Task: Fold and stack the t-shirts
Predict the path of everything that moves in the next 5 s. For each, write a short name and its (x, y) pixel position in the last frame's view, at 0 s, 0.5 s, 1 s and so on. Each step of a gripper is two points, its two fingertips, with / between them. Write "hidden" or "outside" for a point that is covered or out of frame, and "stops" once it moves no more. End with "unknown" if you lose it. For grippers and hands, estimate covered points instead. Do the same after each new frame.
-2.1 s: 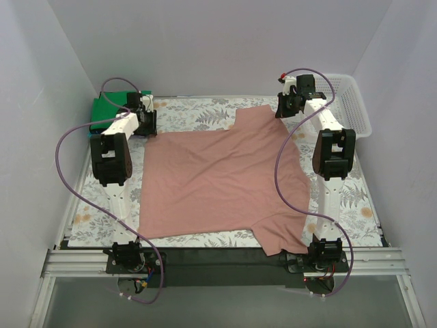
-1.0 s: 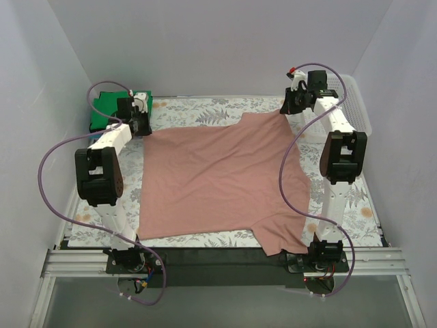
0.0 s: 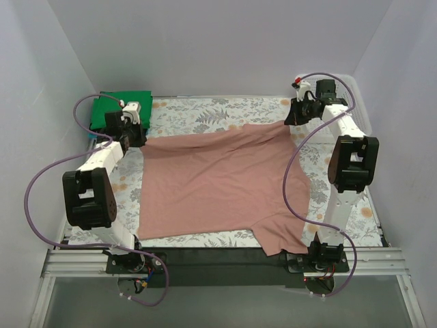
dusty pink t-shirt: (225, 184) (225, 188) (225, 190) stops
robot's left gripper: (144, 139)/(146, 139) (143, 144)/(145, 144) (143, 146)/(145, 146) (144, 154)/(145, 154) (146, 168)/(149, 168) (144, 150)/(153, 151) (196, 129)/(204, 130) (233, 132)/(241, 133) (242, 133)/(248, 134) (248, 135)/(249, 136) (246, 137)/(247, 137)
robot's right gripper: (285, 122)/(285, 122) (286, 132)/(286, 132) (287, 137)/(287, 137) (287, 146)/(287, 146) (288, 153)/(289, 153) (281, 134)/(292, 130) (274, 134)/(284, 131) (275, 131)/(283, 129) (274, 134)/(282, 133) (276, 134)/(276, 134) (275, 126)/(275, 126)

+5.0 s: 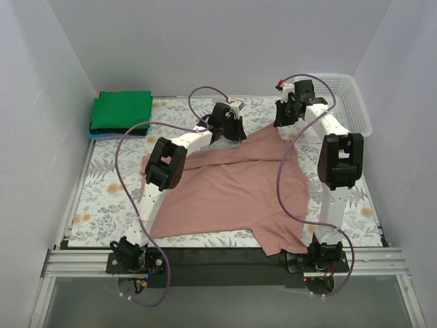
robot's left gripper: (246, 137)/(247, 137) (243, 140)/(244, 140) (243, 159)/(244, 160) (244, 170)/(245, 171) (242, 177)/(245, 179) (204, 153)/(210, 156) (169, 161)/(176, 162) (155, 175)/(163, 175) (161, 177)/(169, 177) (223, 179)/(229, 186) (252, 188)/(255, 196)
robot's right gripper: (275, 125)/(275, 125) (277, 132)/(277, 132) (278, 144)/(278, 144) (281, 160)/(281, 160) (283, 165)/(283, 165) (285, 171)/(292, 165) (272, 162)/(273, 162) (276, 182)/(277, 181) (279, 175)/(283, 172) (283, 176)/(287, 175) (286, 178)/(286, 178)

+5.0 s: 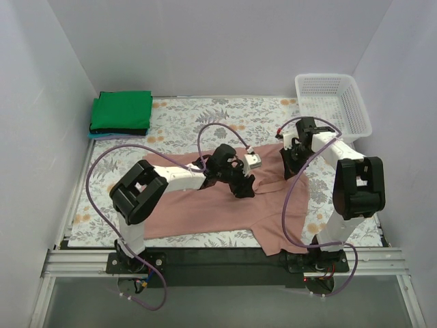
dusty pink t-shirt: (225, 195) (225, 195) (225, 195) (225, 195) (225, 195) (225, 195) (225, 195) (225, 195) (225, 195) (225, 194) (226, 186)
robot's left gripper: (252, 188)/(255, 196) (258, 194)/(260, 199) (259, 189)/(260, 191) (259, 188)/(260, 191) (260, 184)/(262, 189) (260, 186)/(261, 187) (260, 184)/(260, 186) (258, 189)/(258, 190) (242, 176)/(246, 183) (170, 157)/(176, 157) (158, 167)/(165, 166)
robot's right gripper: (286, 178)/(286, 178) (287, 183)/(287, 183) (287, 184)/(287, 184) (287, 183)/(287, 183) (287, 183)/(287, 183) (286, 184)/(286, 184) (287, 186)/(287, 186) (288, 192)/(288, 192) (286, 176)/(289, 174) (273, 163)/(273, 163) (275, 163)/(275, 163)

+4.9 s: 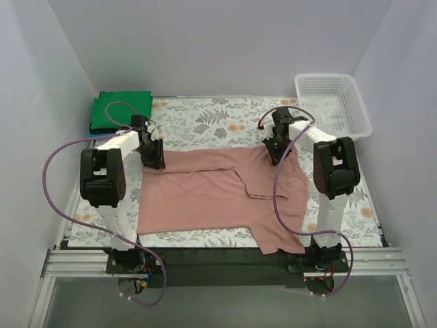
dusty pink t-shirt: (225, 193) (226, 174) (225, 166) (225, 166) (225, 166) (225, 166) (225, 166) (225, 167) (225, 170) (225, 168) (224, 162)
robot's left gripper: (158, 168)/(165, 167) (161, 144)/(168, 142) (156, 140)/(169, 140) (154, 173)/(166, 175) (150, 182)/(162, 185) (147, 190)/(154, 196) (145, 193)/(150, 202) (144, 197)/(146, 201) (146, 200)/(147, 201) (142, 198)/(143, 199) (142, 167)/(143, 168)
robot's right gripper: (274, 164)/(275, 164) (273, 143)/(277, 141) (278, 152)/(287, 142) (287, 208)/(292, 199) (288, 204)/(288, 204) (288, 204)/(288, 204) (289, 203)/(289, 203) (289, 204)/(289, 204) (290, 201)/(290, 201) (294, 195)/(294, 195) (289, 156)/(289, 156)

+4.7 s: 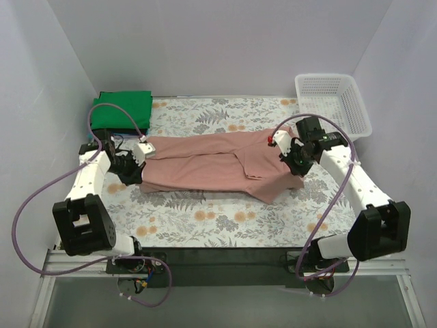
dusty pink t-shirt: (225, 165) (224, 159) (224, 155) (224, 155) (224, 155) (224, 155) (224, 156) (225, 160) (221, 166) (218, 169) (218, 169)
robot's left gripper: (142, 181)/(142, 182) (143, 160)/(144, 161) (146, 155)/(147, 156) (142, 154)/(150, 157) (146, 167)/(154, 168) (153, 174)/(160, 174) (152, 174)/(158, 174) (150, 176)/(155, 177) (143, 201)/(150, 203) (150, 165)/(159, 167) (195, 163)/(202, 167)
robot's right gripper: (293, 173)/(293, 173) (289, 147)/(289, 147) (285, 140)/(285, 140) (285, 145)/(292, 137) (292, 163)/(301, 157) (296, 166)/(298, 164) (303, 170)/(303, 170) (305, 177)/(305, 177) (297, 160)/(297, 160) (279, 148)/(281, 146) (265, 171)/(269, 166)

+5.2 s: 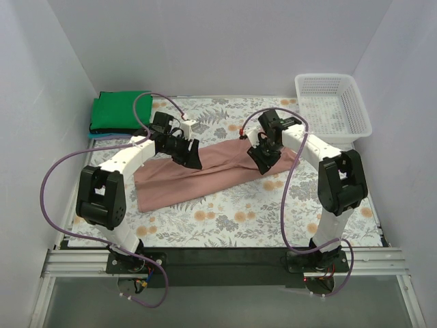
robot's left gripper: (195, 164)/(202, 168) (205, 167)/(211, 174) (257, 168)/(259, 177) (265, 167)/(266, 176) (267, 164)/(267, 173) (266, 166)/(267, 172) (265, 165)/(266, 167) (266, 159)/(266, 160) (266, 159)/(266, 160) (265, 158)/(265, 159) (255, 146)/(255, 148)
robot's right gripper: (262, 173)/(266, 168) (265, 167)/(271, 162) (286, 142)/(293, 139) (282, 144)/(289, 143) (281, 146)/(288, 145) (282, 146)/(287, 145) (281, 146)/(287, 145) (281, 147)/(285, 147) (282, 147)/(286, 147) (283, 148)/(283, 148) (277, 138)/(277, 138)

